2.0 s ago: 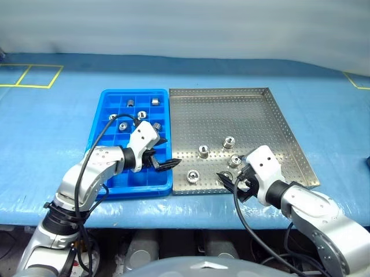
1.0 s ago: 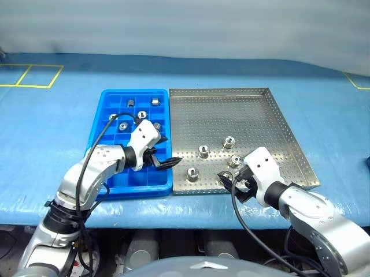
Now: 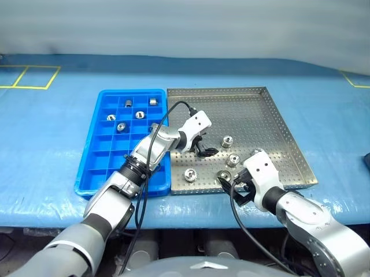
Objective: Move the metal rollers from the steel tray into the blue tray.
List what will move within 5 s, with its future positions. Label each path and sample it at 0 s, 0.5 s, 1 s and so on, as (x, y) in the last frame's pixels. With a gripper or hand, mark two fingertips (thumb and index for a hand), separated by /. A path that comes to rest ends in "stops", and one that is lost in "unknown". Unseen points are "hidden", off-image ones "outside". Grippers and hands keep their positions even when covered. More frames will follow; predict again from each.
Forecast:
metal roller: (201, 150) (197, 132) (174, 111) hidden hidden hidden (105, 144) (102, 146) (100, 147) (99, 146) hidden
metal roller: (190, 175) (189, 175) (188, 174) (193, 175) (197, 175) (195, 175) (191, 175) (189, 175) (187, 175) (192, 170) (173, 133)
metal roller: (227, 141) (225, 141) (224, 141) (230, 142) (236, 144) (233, 143) (228, 142) (226, 141) stops
metal roller: (257, 154) hidden (256, 153) (261, 156) (267, 159) (263, 157) (260, 155) (257, 153) stops
left gripper: (219, 151)/(206, 139) (212, 134)/(199, 125) (188, 111)/(176, 105) (154, 125)/(141, 120) (120, 138)/(106, 136) (149, 135)/(124, 128) (204, 152)/(197, 128) (196, 177)/(200, 153) (188, 185)/(193, 166) (194, 178)/(198, 164) (181, 136)/(176, 128)
right gripper: (217, 177)/(241, 162) (214, 174)/(237, 159) (207, 168)/(230, 152) (200, 169)/(221, 152) (194, 170)/(212, 151) (202, 174)/(222, 157) (220, 182)/(243, 168) (222, 184)/(247, 172) (221, 182)/(247, 171) (219, 179)/(245, 167) (210, 173)/(234, 159)

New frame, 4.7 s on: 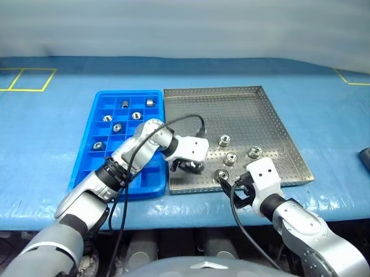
metal roller: (197, 166) (158, 111) (148, 127) (138, 143) (129, 156) (121, 160) (114, 163) (114, 163) (114, 163) (117, 162) (129, 157)
metal roller: (221, 175) (223, 175) hidden hidden hidden hidden (220, 175) (220, 172) (221, 169) (201, 152) (154, 138)
metal roller: (224, 141) (225, 141) (230, 142) (235, 144) (238, 145) (229, 142) (222, 140) (222, 141) (223, 142) (223, 142) hidden
metal roller: (255, 152) (257, 153) (261, 156) (266, 159) (268, 160) (260, 155) (253, 151) (253, 152) (254, 153) (258, 155) (271, 163)
metal roller: (231, 159) (231, 159) (236, 161) (241, 163) hidden hidden (228, 158) (229, 159) (230, 160) (231, 160) hidden
left gripper: (199, 173)/(203, 161) (169, 112)/(158, 106) (165, 120)/(149, 111) (160, 128)/(140, 116) (172, 133)/(149, 117) (200, 160)/(189, 140) (219, 183)/(220, 161) (221, 180)/(221, 161) (224, 176)/(223, 160) (206, 159)/(200, 146) (162, 143)/(148, 131)
right gripper: (219, 177)/(243, 166) (205, 170)/(227, 155) (199, 171)/(220, 154) (194, 172)/(214, 153) (199, 171)/(219, 154) (217, 177)/(241, 165) (232, 183)/(258, 175) (232, 180)/(258, 173) (231, 178)/(258, 171) (217, 170)/(242, 160) (185, 164)/(203, 145)

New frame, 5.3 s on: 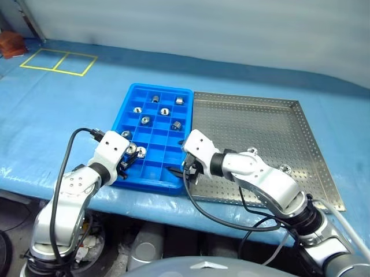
metal roller: (126, 135) (142, 130) (129, 135) (109, 142) (103, 144) (103, 144) (108, 142) (125, 135) (136, 132) (125, 136) (107, 142)
metal roller: (140, 152) (153, 148) (140, 151) (122, 157) (117, 159) (117, 159) (119, 158) hidden (150, 147) (137, 152) (121, 158)
metal roller: (131, 149) (128, 162) (118, 169) (100, 179) (95, 182) (96, 182) (100, 179) (114, 169) (123, 165) (114, 170) (98, 179)
metal roller: (251, 153) (267, 163) (255, 157) (236, 147) (230, 144) (225, 140) (202, 122) (173, 121) (170, 133) (158, 141) (141, 144)
metal roller: (284, 171) (299, 185) hidden hidden (262, 157) (262, 157) hidden (283, 172) (294, 180) hidden hidden
metal roller: hidden hidden hidden (238, 166) hidden hidden hidden hidden (265, 181) (256, 176) (240, 167)
left gripper: (139, 151)/(123, 142) (135, 159)/(119, 152) (176, 158)/(154, 143) (215, 161)/(195, 142) (227, 170)/(207, 148) (222, 169)/(202, 148) (199, 157)/(178, 142) (178, 155)/(155, 142) (180, 156)/(158, 142) (194, 159)/(173, 143) (211, 166)/(192, 147)
right gripper: (166, 168)/(179, 143) (166, 172)/(180, 148) (190, 158)/(216, 146) (219, 143)/(259, 144) (218, 138)/(256, 141) (219, 139)/(235, 137) (196, 123)/(210, 118) (167, 123)/(180, 116) (162, 135)/(179, 125) (196, 134)/(226, 129) (237, 132)/(278, 136)

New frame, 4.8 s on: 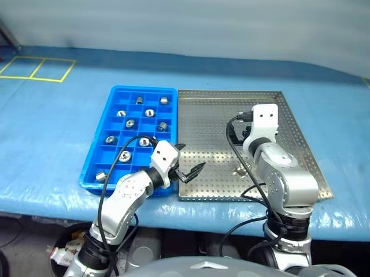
metal roller: (111, 140) (101, 145) (101, 145) (101, 145) (107, 143) (115, 139) (123, 137) (129, 136) (118, 141) (106, 145) (108, 144)
metal roller: (125, 156) (116, 160) (116, 160) (116, 160) (121, 159) (128, 155) (135, 153) (142, 152) (132, 156) (122, 160) (123, 159)
metal roller: (101, 177) (94, 183) (94, 183) (94, 183) (98, 180) (105, 175) (111, 172) (119, 170) (110, 177) (101, 184) (102, 182)
metal roller: (145, 142) (135, 146) (135, 146) (135, 146) (140, 144) (147, 142) (154, 141) (161, 140) (151, 143) (140, 145) (142, 144)
metal roller: hidden (261, 155) (261, 156) (253, 154) (210, 128) (180, 134) (168, 151) (179, 157) hidden hidden hidden
metal roller: (243, 168) (235, 164) (235, 164) (235, 164) hidden hidden (254, 173) (258, 175) (249, 169) (239, 164) (226, 153)
left gripper: (206, 163)/(186, 145) (219, 172)/(201, 149) (221, 172)/(202, 150) (219, 169)/(200, 148) (201, 161)/(181, 142) (183, 168)/(162, 149) (173, 174)/(153, 155) (182, 173)/(164, 151) (195, 178)/(178, 153) (209, 182)/(193, 156) (205, 177)/(188, 153)
right gripper: (230, 126)/(272, 127) (247, 141)/(287, 150) (253, 148)/(284, 157) (247, 149)/(265, 153) (204, 126)/(219, 123) (174, 135)/(188, 128) (159, 150)/(175, 142) (165, 147)/(190, 139) (194, 152)/(222, 148) (224, 157)/(254, 157) (216, 153)/(236, 148)

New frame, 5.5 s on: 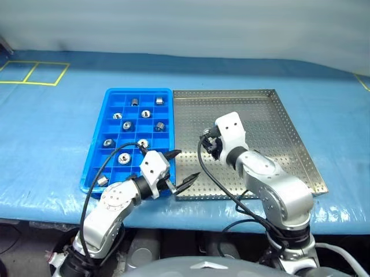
metal roller: (109, 143) (126, 136) (139, 132) (143, 131) (127, 136) (116, 140) (115, 141) (113, 141) (111, 142) (111, 142) (116, 140)
metal roller: (124, 159) (140, 153) (151, 150) (157, 148) hidden hidden hidden hidden (125, 158) (125, 158) (130, 156)
metal roller: (103, 181) hidden hidden (134, 163) hidden hidden hidden hidden hidden (105, 179) (108, 177)
metal roller: (143, 144) (158, 141) (170, 139) (174, 139) (158, 140) (153, 128) (223, 143) (221, 142) (219, 142) (215, 144) (200, 121)
metal roller: (210, 138) (173, 142) (168, 157) (167, 168) (155, 171) (147, 173) (146, 173) (145, 173) hidden hidden (147, 173)
left gripper: (200, 173)/(182, 151) (166, 175)/(145, 158) (163, 172)/(141, 153) (167, 167)/(146, 147) (170, 166)/(151, 145) (173, 166)/(154, 145) (174, 167)/(156, 145) (177, 166)/(160, 144) (187, 164)/(170, 142) (186, 168)/(169, 146) (177, 169)/(158, 149)
right gripper: (203, 142)/(218, 134) (167, 147)/(180, 137) (162, 163)/(176, 151) (169, 170)/(190, 152) (189, 171)/(212, 155) (201, 171)/(225, 156) (203, 174)/(226, 160) (204, 169)/(229, 156) (206, 143)/(240, 139) (208, 144)/(227, 140) (194, 122)/(208, 117)
human hand: outside outside outside outside outside (154, 133)/(150, 120) (255, 163)/(247, 152) (363, 226)/(355, 221) outside outside outside

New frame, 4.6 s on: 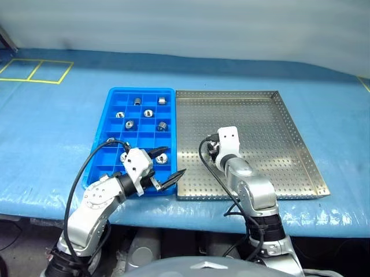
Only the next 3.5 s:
metal roller: (111, 142) (117, 140) (130, 136) (142, 132) (154, 129) (145, 130) (116, 140) (106, 144)
metal roller: (125, 158) (131, 155) (143, 153) (153, 150) (164, 147) (156, 148) (129, 156) (122, 159)
metal roller: (105, 179) (109, 177) hidden hidden (141, 161) hidden (108, 177) hidden
metal roller: (214, 145) (197, 115) (186, 122) (187, 129) (188, 136) (180, 136) (153, 138) hidden
metal roller: (161, 159) (166, 158) (177, 158) (187, 158) (197, 158) (188, 157) (165, 158) hidden
metal roller: hidden (147, 173) (157, 171) (167, 169) (176, 167) (169, 167) hidden hidden
left gripper: (186, 169)/(168, 148) (175, 169)/(155, 149) (170, 168)/(149, 150) (172, 168)/(150, 149) (173, 167)/(150, 149) (177, 167)/(157, 147) (187, 169)/(168, 148) (195, 156)/(177, 134)
right gripper: (208, 146)/(223, 141) (190, 117)/(204, 111) (179, 124)/(194, 116) (179, 132)/(195, 122) (179, 140)/(197, 128) (200, 134)/(226, 123) (213, 159)/(240, 149) (217, 168)/(243, 159)

